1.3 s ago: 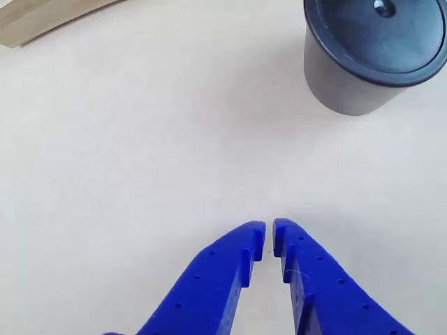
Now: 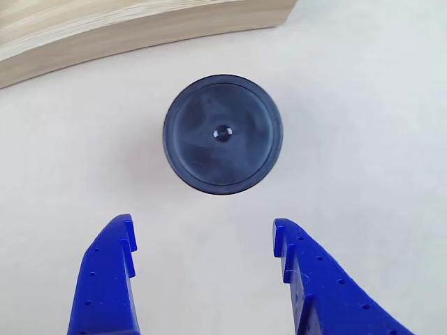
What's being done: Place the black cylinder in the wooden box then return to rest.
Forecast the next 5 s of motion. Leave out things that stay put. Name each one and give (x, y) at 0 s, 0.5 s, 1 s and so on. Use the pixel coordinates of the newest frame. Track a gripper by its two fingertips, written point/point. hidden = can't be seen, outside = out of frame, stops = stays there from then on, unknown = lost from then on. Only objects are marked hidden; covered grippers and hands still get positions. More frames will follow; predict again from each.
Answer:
black cylinder: (223, 135) (205, 196) (203, 230) (209, 243) (212, 243) (212, 243) (212, 244) (212, 244) (212, 244) (212, 244) (202, 246)
blue gripper: (126, 217)/(278, 221) (125, 218)/(278, 221) (132, 217)/(278, 221) (142, 217)/(278, 221) (147, 217)/(279, 221) (147, 217)/(279, 221) (147, 217)/(279, 222) (147, 217)/(279, 222) (147, 217)/(279, 222) (146, 217)/(278, 222) (118, 218)/(278, 222)

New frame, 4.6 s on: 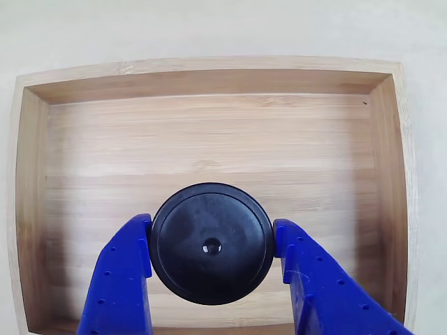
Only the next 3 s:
black cylinder: (212, 244) (197, 242) (181, 211) (190, 131) (191, 61) hidden hidden
blue gripper: (146, 217)/(278, 222) (117, 218)/(278, 222) (124, 218)/(278, 222) (183, 218)/(278, 221) (260, 224)/(278, 221) stops

